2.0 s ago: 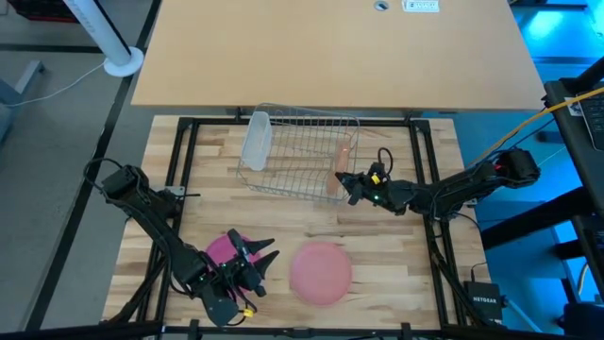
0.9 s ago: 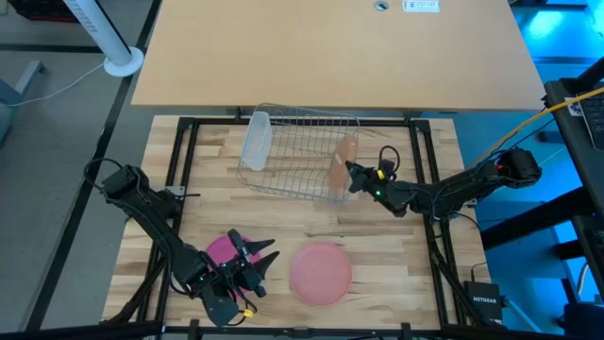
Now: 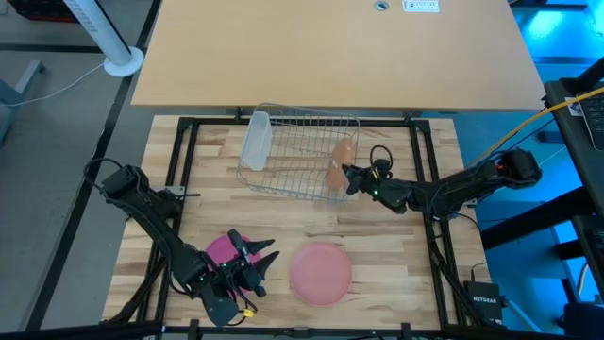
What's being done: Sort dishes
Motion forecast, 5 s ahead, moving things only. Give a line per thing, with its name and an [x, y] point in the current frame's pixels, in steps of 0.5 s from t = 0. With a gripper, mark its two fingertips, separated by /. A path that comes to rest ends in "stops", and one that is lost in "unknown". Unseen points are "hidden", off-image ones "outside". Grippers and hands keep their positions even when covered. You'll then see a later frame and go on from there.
robot's right gripper: [343, 165]/[345, 164] [337, 170]/[342, 168] [343, 172]/[347, 170] [350, 185]/[353, 182] [351, 201]/[351, 197] [358, 244]/[355, 238] [353, 291]/[349, 285] [353, 289]/[349, 280] [350, 293]/[346, 285] [347, 295]/[343, 287] [342, 288]/[337, 281]

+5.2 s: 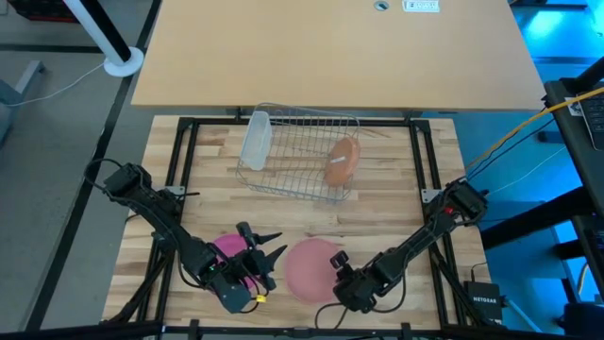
pink plate: [315, 270] [314, 270] [311, 255] [314, 181] [359, 111] [384, 95] [358, 126] [346, 143] [341, 149] [338, 154] [337, 155]
robot's left gripper: [282, 234]/[287, 244] [284, 235]/[289, 246] [262, 250]/[269, 262] [257, 256]/[264, 268] [260, 250]/[267, 262] [262, 246]/[269, 258] [263, 241]/[270, 252] [265, 235]/[273, 247] stops
robot's right gripper: [340, 286]/[337, 280] [329, 295]/[329, 295] [326, 284]/[326, 284] [314, 220]/[314, 220] [357, 134]/[357, 134] [387, 124]/[387, 124] [371, 152]/[371, 152] [348, 158]/[348, 158] [340, 155]/[340, 155] [339, 157]/[339, 157] [337, 160]/[337, 160]

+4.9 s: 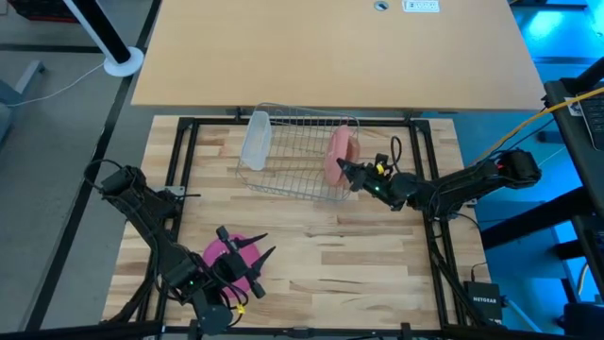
robot's left gripper: [268, 234]/[275, 245] [268, 234]/[276, 245] [269, 232]/[276, 243] [270, 231]/[277, 242] [271, 234]/[278, 245] [271, 234]/[278, 245] [271, 234]/[278, 245] [271, 234]/[278, 245] [272, 236]/[278, 247] [283, 216]/[291, 225] [322, 184]/[329, 192]
robot's right gripper: [338, 159]/[338, 159] [336, 162]/[336, 162] [336, 161]/[336, 161] [336, 157]/[336, 157] [332, 163]/[332, 163] [332, 164]/[333, 164] [329, 169]/[330, 168] [332, 163]/[335, 162] [332, 166]/[334, 166] [337, 166]/[339, 166] [337, 167]/[338, 167]

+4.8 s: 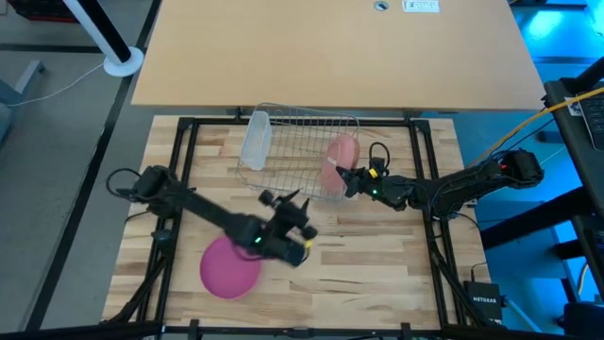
robot's left gripper: [301, 190]/[309, 197] [335, 178]/[342, 186] [337, 184]/[343, 193] [338, 184]/[344, 192] [337, 182]/[343, 190] [334, 178]/[339, 187] [333, 178]/[338, 187] [333, 178]/[338, 187] [331, 174]/[336, 182] [329, 168]/[335, 176] [324, 170]/[330, 179]
robot's right gripper: [337, 167]/[339, 166] [336, 168]/[338, 167] [334, 170]/[338, 168] [334, 171]/[339, 169] [333, 176]/[337, 173] [332, 181]/[336, 177] [331, 187]/[336, 181] [335, 186]/[341, 180] [342, 186]/[348, 178] [343, 183]/[349, 175] [357, 173]/[363, 164]

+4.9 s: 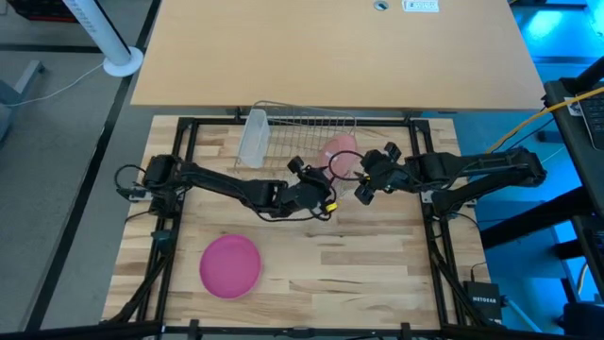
magenta plate: [230, 266] [230, 266] [230, 266] [230, 266] [235, 265] [245, 263] [256, 259] [266, 253] [277, 246] [285, 232] [291, 223]
robot's left gripper: [328, 168]/[334, 177] [289, 197]/[294, 208] [242, 218]/[248, 226] [242, 232]/[246, 241] [244, 230]/[246, 239] [247, 231]/[247, 232] [249, 229]/[249, 229] [259, 227]/[259, 227] [266, 217]/[266, 217] [272, 202]/[272, 202] [275, 196]/[275, 196]
robot's right gripper: [354, 173]/[361, 164] [361, 175]/[367, 166] [355, 184]/[360, 175] [353, 194]/[357, 185] [350, 194]/[354, 186] [350, 194]/[354, 186] [349, 193]/[353, 184] [344, 192]/[348, 184] [331, 204]/[332, 196] [320, 210]/[322, 202] [313, 208]/[315, 201]

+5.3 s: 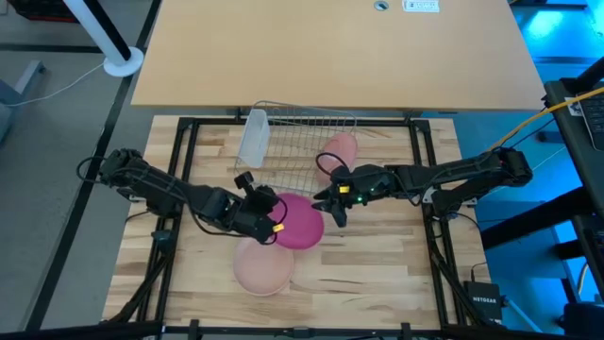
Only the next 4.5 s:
magenta plate: [294, 221] [302, 221] [303, 222] [305, 227] [303, 229] [301, 230] [300, 226] [300, 224] [302, 223] [308, 221]
robot's left gripper: [276, 195]/[276, 195] [282, 195]/[282, 195] [282, 199]/[282, 199] [283, 207]/[285, 212] [284, 216]/[287, 228] [282, 217]/[286, 229] [287, 218]/[292, 228] [290, 215]/[294, 223] [290, 214]/[293, 220] [289, 209]/[291, 212]

